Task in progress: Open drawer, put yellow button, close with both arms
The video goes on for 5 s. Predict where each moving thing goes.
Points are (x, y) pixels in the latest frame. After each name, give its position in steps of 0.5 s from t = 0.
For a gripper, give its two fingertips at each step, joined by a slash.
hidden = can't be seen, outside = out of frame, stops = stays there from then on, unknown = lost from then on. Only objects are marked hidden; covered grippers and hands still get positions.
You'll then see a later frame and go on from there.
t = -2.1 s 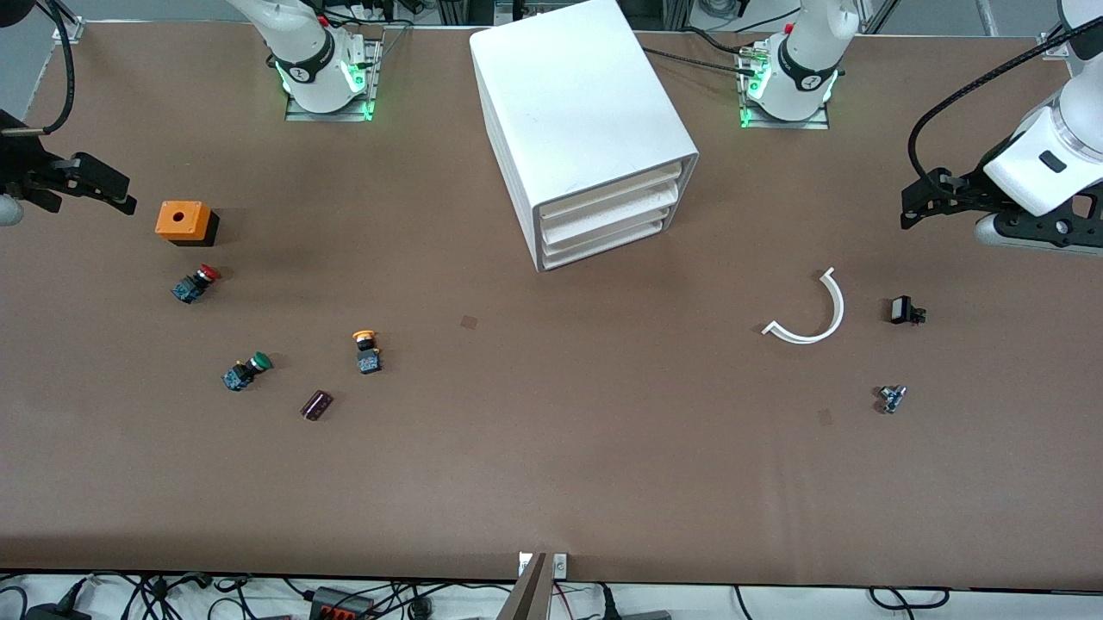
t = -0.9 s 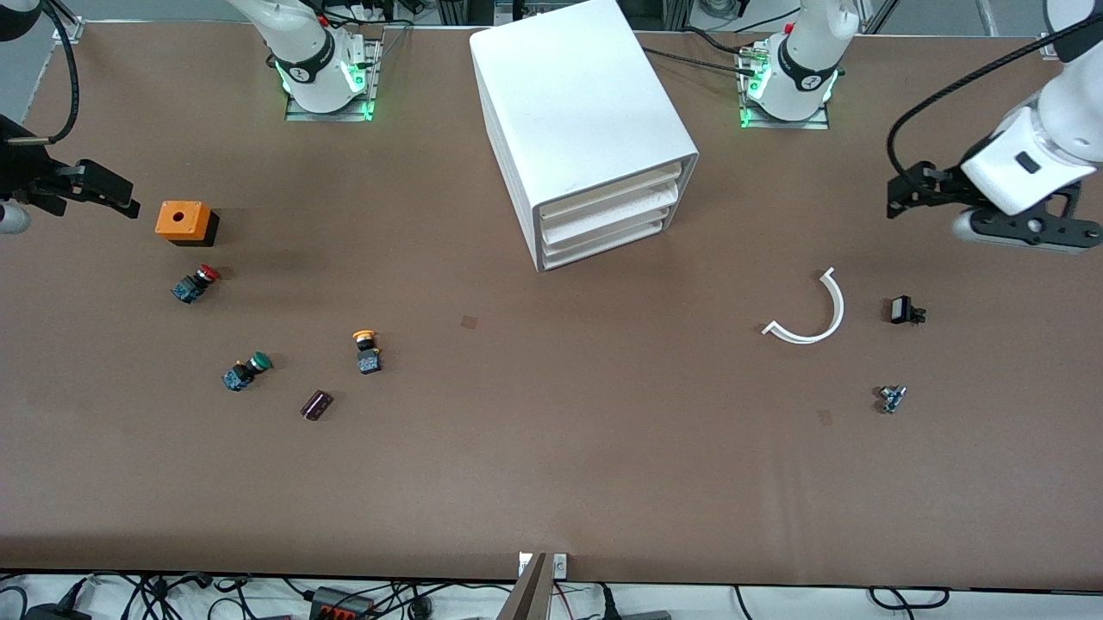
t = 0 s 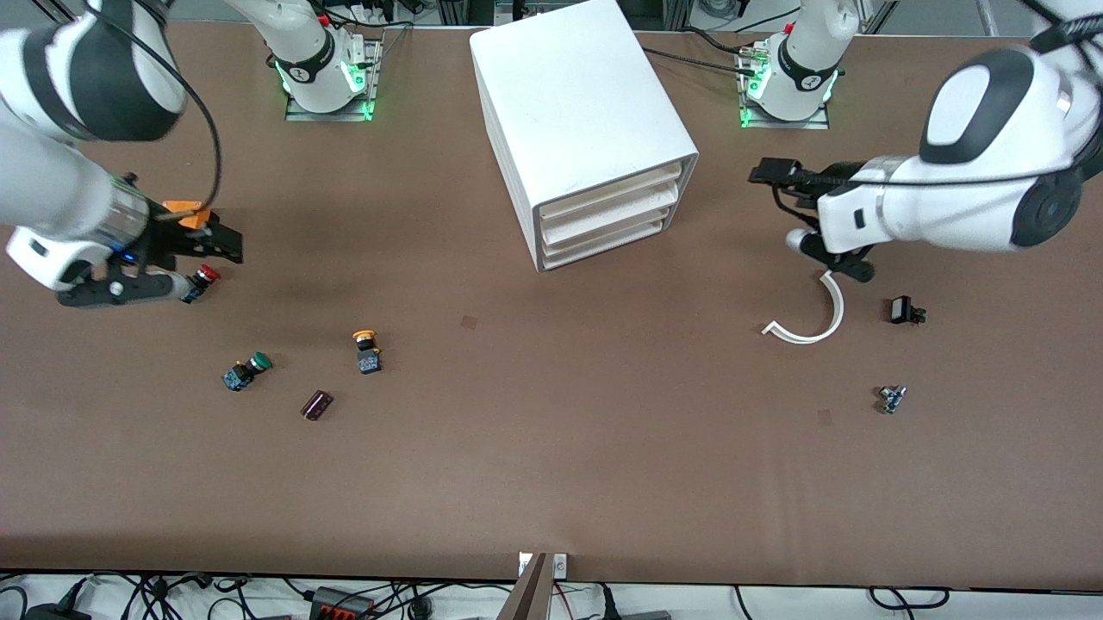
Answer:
yellow push button: (367, 351) (367, 351) (367, 351) (367, 351) (367, 351) (367, 351) (367, 351) (367, 351) (367, 351) (485, 312) (569, 268)
white drawer: (607, 174) (607, 174) (607, 174) (610, 181) (613, 189) (620, 206) (629, 226) stops
robot's left gripper: (752, 175)/(795, 199) (677, 193)/(690, 223) (642, 177)/(646, 205) (634, 180)/(635, 194) (636, 187)/(636, 192) (660, 238)/(660, 243) (678, 255)/(679, 277) (727, 244)/(741, 269) (804, 269)/(847, 287) (849, 279)/(904, 298) (844, 282)/(897, 300)
robot's right gripper: (175, 265)/(236, 258) (249, 298)/(305, 286) (299, 327)/(348, 316) (322, 351)/(369, 339) (340, 360)/(385, 348) (351, 362)/(392, 351) (352, 362)/(380, 355) (353, 372)/(372, 367) (344, 377)/(369, 369) (489, 321)/(514, 310) (555, 276)/(578, 265)

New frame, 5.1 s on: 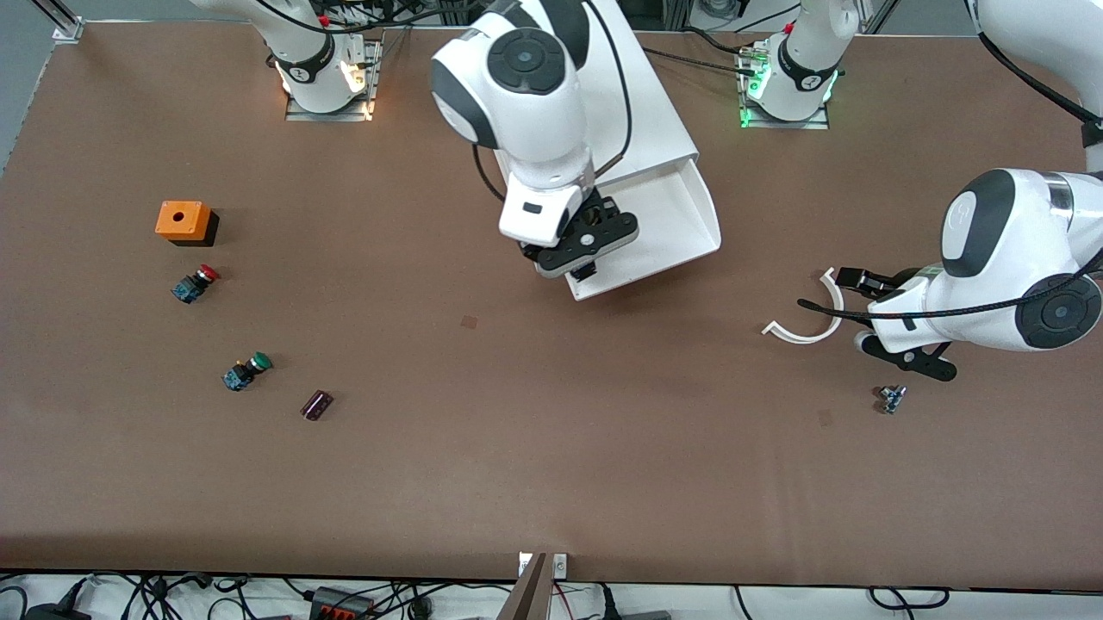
yellow push button: (581, 260) (608, 245) (625, 238) (620, 241) (618, 240) (617, 236) (617, 236) (617, 236) (617, 235) (614, 230) (600, 198)
white drawer: (629, 226) (629, 226) (629, 226) (629, 226) (629, 226) (629, 226) (629, 226) (629, 226) (629, 225) (626, 219) (614, 193)
robot's left gripper: (844, 282)/(897, 301) (843, 282)/(897, 300) (842, 282)/(895, 300) (842, 282)/(895, 300) (836, 285)/(889, 304) (828, 312)/(887, 318) (742, 314)/(798, 303) (666, 318)/(717, 302) (635, 305)/(684, 290) (624, 287)/(670, 271) (608, 248)/(655, 236)
robot's right gripper: (565, 269)/(588, 259) (594, 251)/(617, 242) (612, 244)/(634, 235) (604, 247)/(638, 237) (587, 261)/(645, 249) (452, 329)/(516, 326) (279, 379)/(342, 376) (146, 366)/(210, 366) (70, 303)/(139, 308) (28, 245)/(101, 250) (32, 235)/(106, 239)

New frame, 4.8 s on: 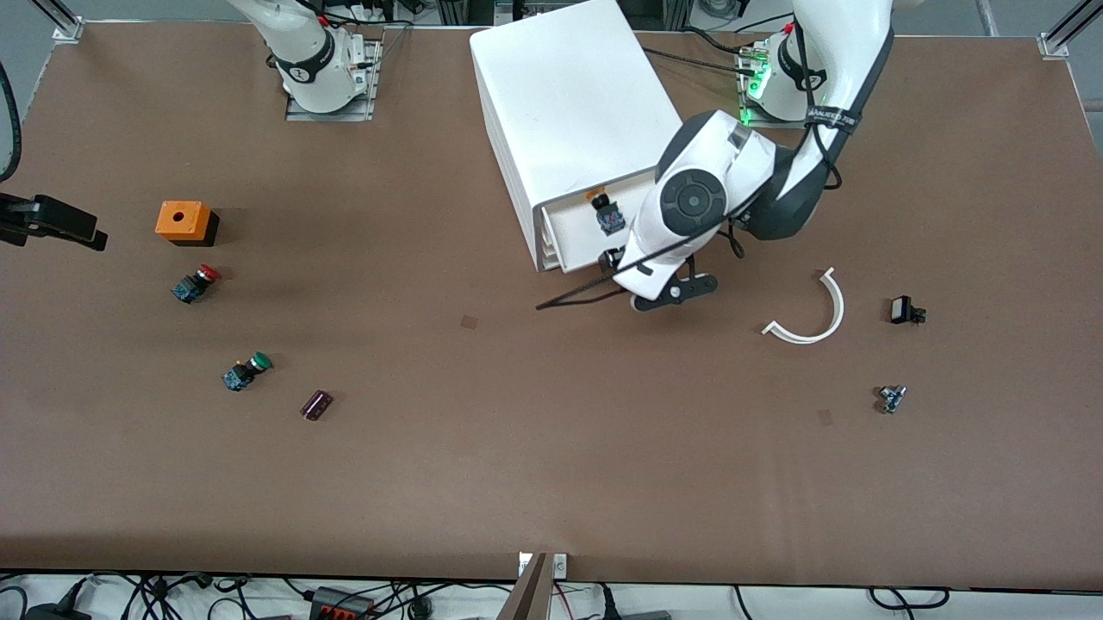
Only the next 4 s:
yellow push button: (607, 212) (596, 191) hidden hidden hidden hidden hidden hidden hidden
white drawer: (619, 203) (610, 183) (607, 174) stops
robot's left gripper: (615, 264)/(662, 251) (596, 230)/(643, 217) (596, 225)/(643, 212) (595, 222)/(642, 209) (596, 214)/(643, 202) (673, 262)/(729, 246) (800, 285)/(865, 283) (911, 237)/(981, 239) (903, 223)/(974, 230)
robot's right gripper: (27, 238)/(101, 243) (51, 212)/(122, 216) (51, 206)/(122, 210) (54, 205)/(125, 209) (57, 205)/(128, 209) (58, 213)/(129, 217) stops

